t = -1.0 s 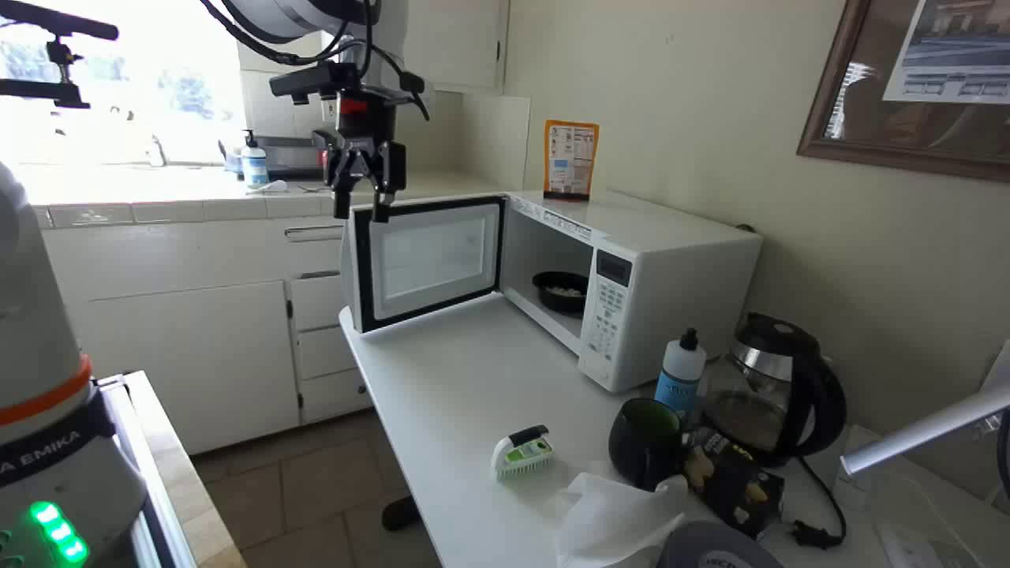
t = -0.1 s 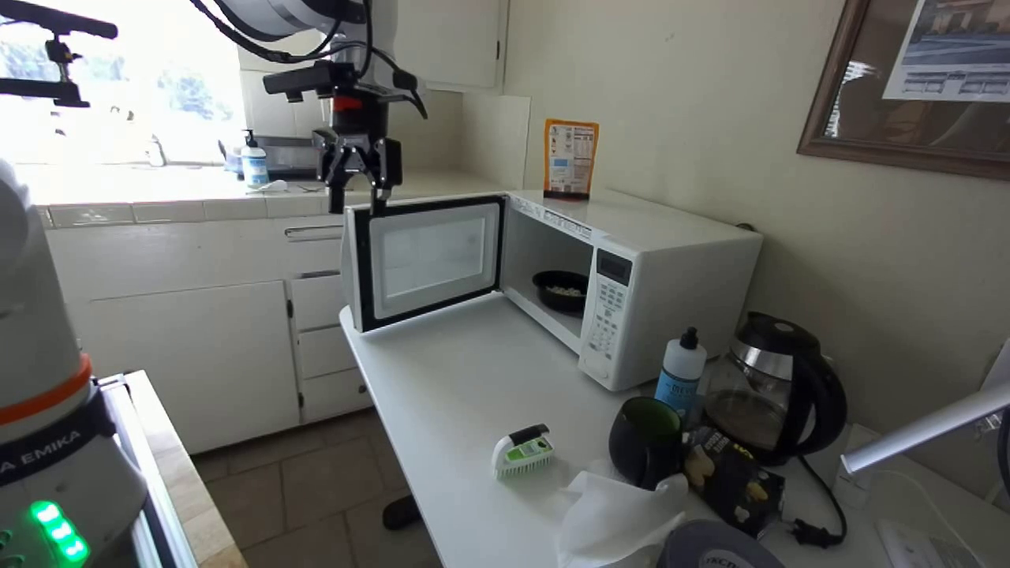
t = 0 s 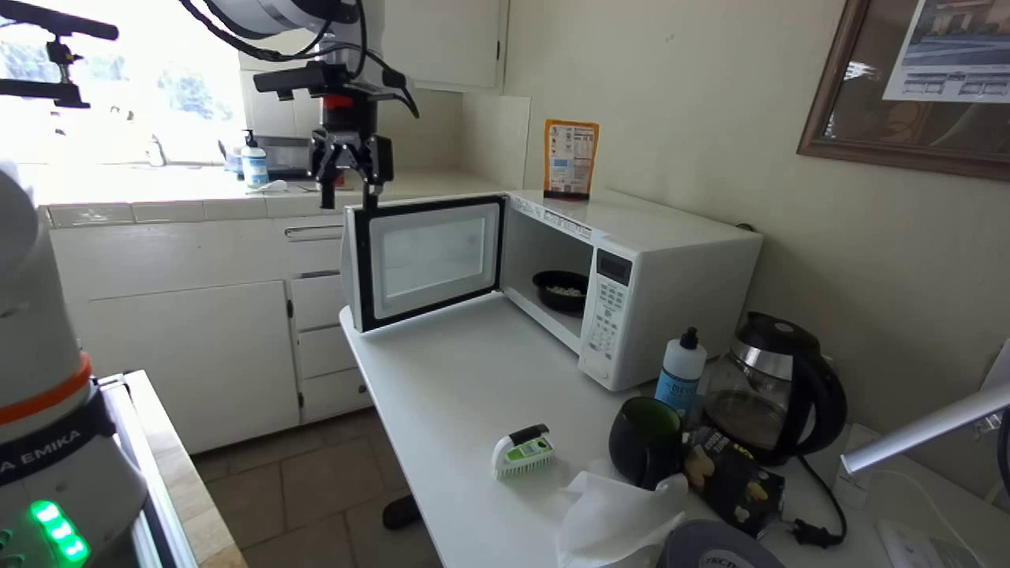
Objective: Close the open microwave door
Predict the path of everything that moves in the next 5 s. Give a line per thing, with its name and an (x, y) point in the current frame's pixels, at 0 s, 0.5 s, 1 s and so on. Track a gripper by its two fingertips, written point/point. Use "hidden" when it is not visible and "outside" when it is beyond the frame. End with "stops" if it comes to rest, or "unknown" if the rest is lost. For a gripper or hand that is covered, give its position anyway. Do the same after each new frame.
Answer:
white microwave door: (426, 259) (426, 259) (426, 259) (426, 259) (426, 259) (426, 259) (428, 261) (436, 266) (463, 273) (501, 279) (529, 279)
gripper: (371, 212)/(330, 210) (317, 178)/(285, 178) (305, 177)/(298, 177) (321, 199)/(321, 199) (343, 205)/(343, 206) (346, 205)/(346, 205) (367, 208)/(367, 208) (398, 214)/(398, 214) (439, 231)/(439, 231) (491, 248)/(491, 248) (543, 257)/(543, 257)

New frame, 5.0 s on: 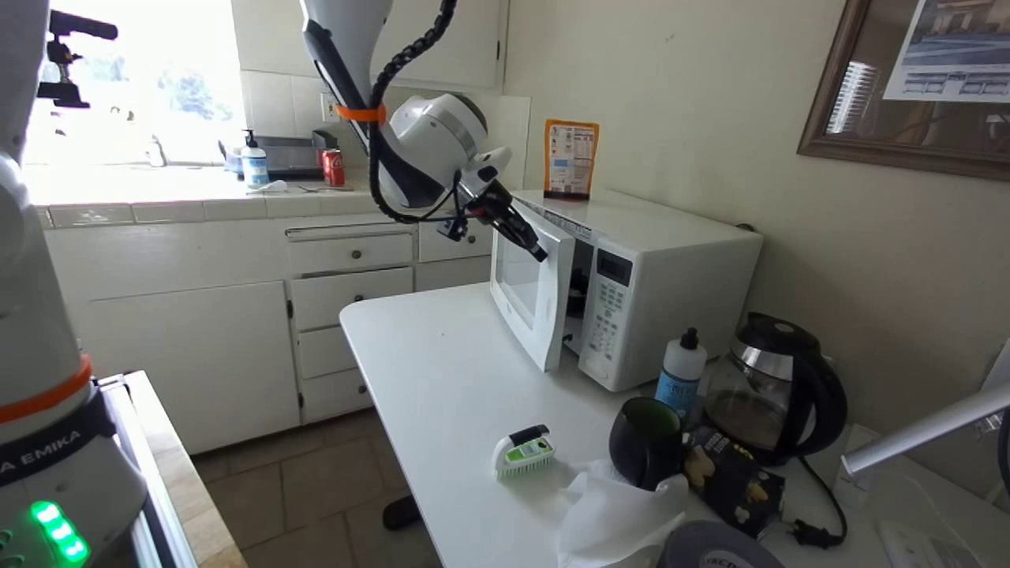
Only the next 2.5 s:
gripper: (543, 257)/(543, 257) (575, 264)/(575, 264) (572, 272)/(572, 272) (525, 292)/(523, 291) (502, 219)/(485, 216) (504, 153)/(477, 144)

